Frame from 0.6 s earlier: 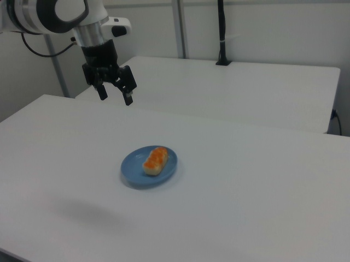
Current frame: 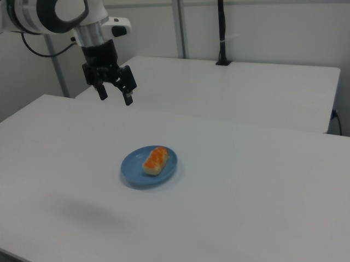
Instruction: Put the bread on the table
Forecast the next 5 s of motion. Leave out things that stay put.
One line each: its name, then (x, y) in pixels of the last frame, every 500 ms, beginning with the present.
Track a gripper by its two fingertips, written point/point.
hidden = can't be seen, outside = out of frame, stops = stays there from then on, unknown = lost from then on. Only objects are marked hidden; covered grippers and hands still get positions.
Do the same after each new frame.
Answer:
orange-topped bread roll: (155, 161) (155, 161) (155, 161) (155, 161) (155, 161) (171, 166) (189, 173) (207, 179) (217, 187) (224, 194) (224, 194)
gripper: (129, 104)/(106, 100) (130, 105)/(107, 100) (150, 130)/(128, 125) (166, 156)/(145, 152) (164, 160)/(144, 156) (159, 164)/(149, 162) (169, 159)/(163, 157) (206, 179)/(199, 177) (225, 197)/(217, 195) (241, 186)/(215, 182) (206, 145)/(183, 136)

